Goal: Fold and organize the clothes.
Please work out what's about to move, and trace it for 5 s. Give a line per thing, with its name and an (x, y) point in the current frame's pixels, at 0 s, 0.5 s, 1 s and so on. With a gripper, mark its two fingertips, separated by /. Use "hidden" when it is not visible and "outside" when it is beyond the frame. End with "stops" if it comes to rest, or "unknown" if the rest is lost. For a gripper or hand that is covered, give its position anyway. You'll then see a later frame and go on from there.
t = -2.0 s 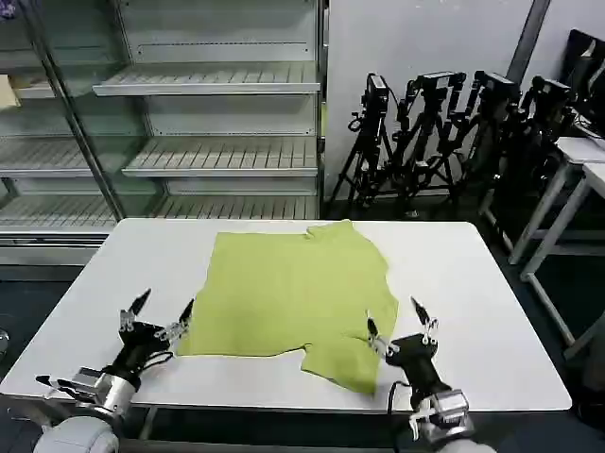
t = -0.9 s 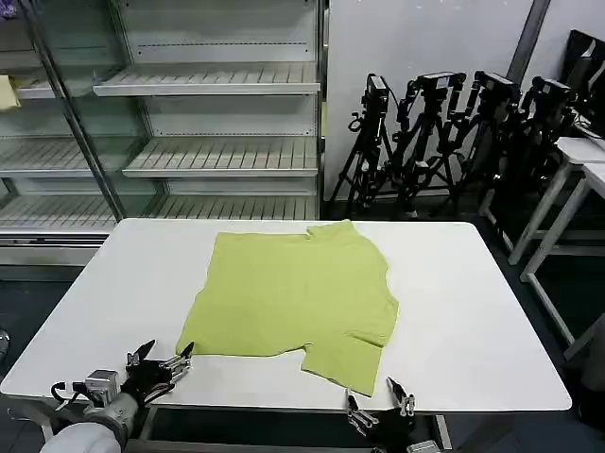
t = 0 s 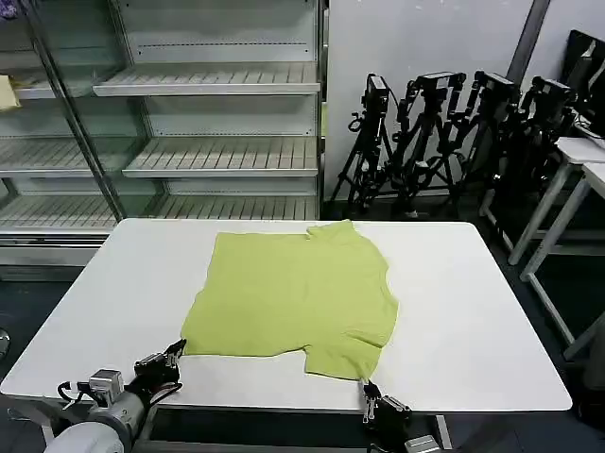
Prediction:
lime green T-shirt: (299, 300) (299, 295) (298, 286) (298, 276) (298, 272) (298, 272) (298, 272) (298, 272) (298, 273) (299, 277) (301, 294)
robot's left gripper: (185, 344)/(186, 344) (189, 312)/(189, 312) (195, 287)/(196, 287) (204, 280)/(205, 280) (205, 275)/(206, 275) (191, 275)/(218, 275) (185, 273)/(213, 273) (192, 289)/(210, 290) (200, 299)/(201, 299) (202, 306)/(203, 306) (201, 328)/(201, 328)
robot's right gripper: (361, 368)/(361, 368) (365, 325)/(365, 325) (366, 292)/(366, 292) (366, 275)/(366, 275) (365, 269)/(365, 269) (364, 268)/(365, 268) (359, 277)/(388, 269) (383, 297)/(383, 297) (381, 306)/(381, 306) (384, 312)/(384, 312) (397, 338)/(397, 338)

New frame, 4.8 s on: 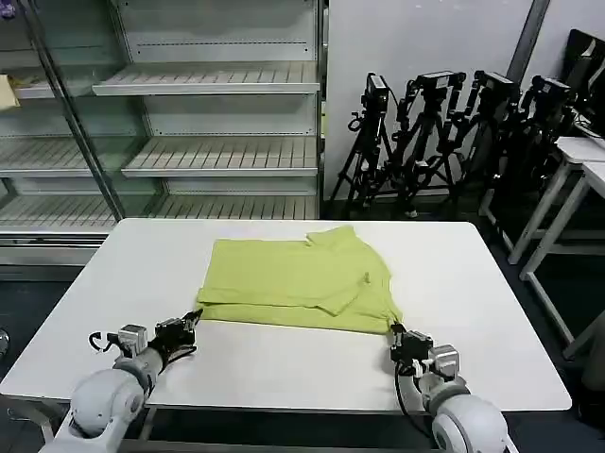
lime green T-shirt: (300, 283) (303, 311) (300, 323) (297, 333) stops
robot's left gripper: (201, 315)/(202, 315) (193, 345)/(194, 345) (170, 363)/(200, 368) (151, 343)/(186, 349) (163, 300)/(196, 306) (180, 274)/(209, 278) (186, 272)/(213, 276) (205, 276)/(205, 276) (211, 278)/(211, 278) (205, 273)/(205, 273) (207, 280)/(207, 280)
robot's right gripper: (391, 324)/(391, 324) (401, 356)/(401, 356) (400, 367)/(400, 367) (391, 353)/(429, 343) (372, 285)/(406, 278) (358, 251)/(388, 246) (344, 252)/(371, 249) (352, 255)/(352, 255) (349, 256)/(349, 256) (349, 255)/(349, 255) (358, 253)/(358, 253)

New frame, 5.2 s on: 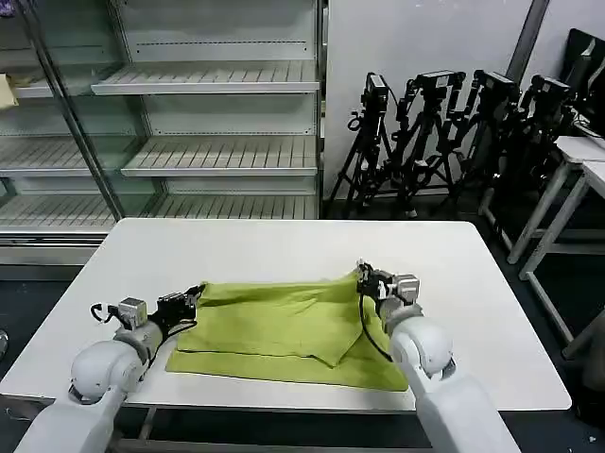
lime green T-shirt: (293, 332) (290, 341) (289, 344) (289, 344) (289, 344) (290, 344) (291, 344) (280, 344) (201, 336) (203, 334) (228, 337)
robot's left gripper: (203, 287)/(203, 287) (198, 299)/(199, 299) (200, 309)/(201, 309) (182, 311)/(212, 320) (176, 315)/(209, 319) (191, 329)/(192, 329) (200, 333)/(201, 333) (185, 328)/(185, 328) (96, 300)/(96, 300) (138, 288)/(139, 288) (217, 303)/(218, 303)
robot's right gripper: (356, 263)/(356, 263) (358, 284)/(358, 284) (362, 294)/(362, 294) (348, 306)/(379, 299) (364, 309)/(397, 303) (370, 318)/(403, 311) (370, 323)/(404, 316) (365, 322)/(399, 315) (360, 322)/(394, 314) (367, 324)/(401, 316) (373, 324)/(407, 317)

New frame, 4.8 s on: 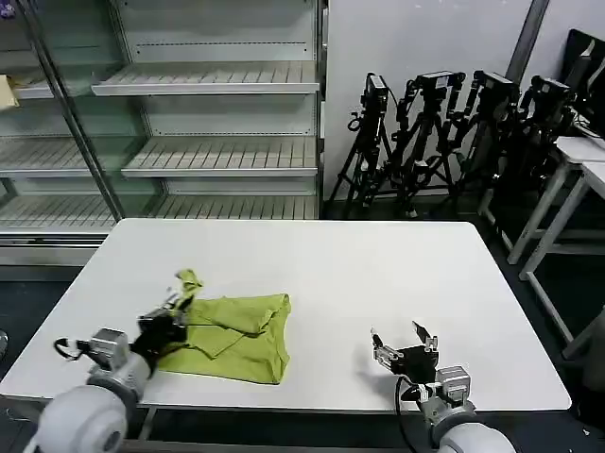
lime green T-shirt: (226, 336) (232, 338) (234, 338) (234, 339) (235, 339) (236, 339) (236, 339) (198, 332) (149, 322) (101, 313) (195, 331)
robot's left gripper: (192, 297)/(193, 297) (243, 307)/(244, 307) (261, 309)/(262, 309) (253, 299)/(285, 307) (211, 284)/(245, 290) (181, 311)/(214, 312) (197, 324)/(197, 324) (200, 327)/(200, 327) (133, 308)/(134, 309) (82, 274)/(82, 274) (229, 307)/(230, 308)
robot's right gripper: (372, 325)/(406, 318) (375, 322)/(409, 315) (376, 321)/(411, 315) (376, 322)/(411, 315) (372, 317)/(407, 310) (371, 316)/(406, 309) (371, 317)/(406, 310) (369, 319)/(404, 311) (362, 316)/(397, 309) (357, 317)/(392, 309) (369, 316)/(405, 308)

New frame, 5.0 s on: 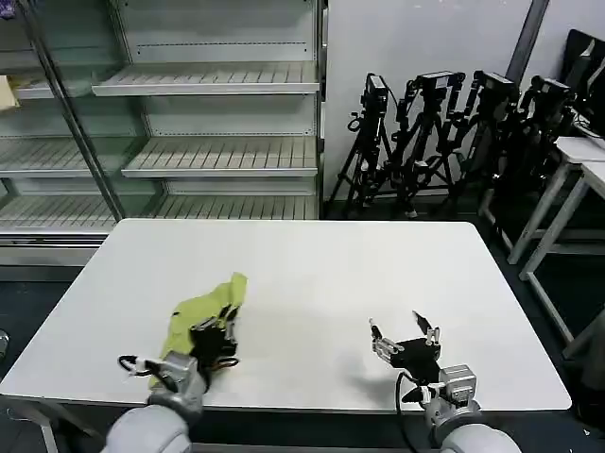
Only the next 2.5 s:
lime green T-shirt: (195, 331) (259, 322) (286, 331) (302, 337) stops
robot's left gripper: (229, 307)/(230, 308) (292, 295)/(293, 295) (317, 292)/(353, 303) (277, 266)/(312, 276) (200, 251)/(235, 260) (176, 248)/(210, 259)
robot's right gripper: (369, 316)/(405, 308) (398, 292)/(435, 286) (418, 261)/(457, 256) (411, 250)/(448, 245) (416, 252)/(453, 246) (405, 252)/(441, 246)

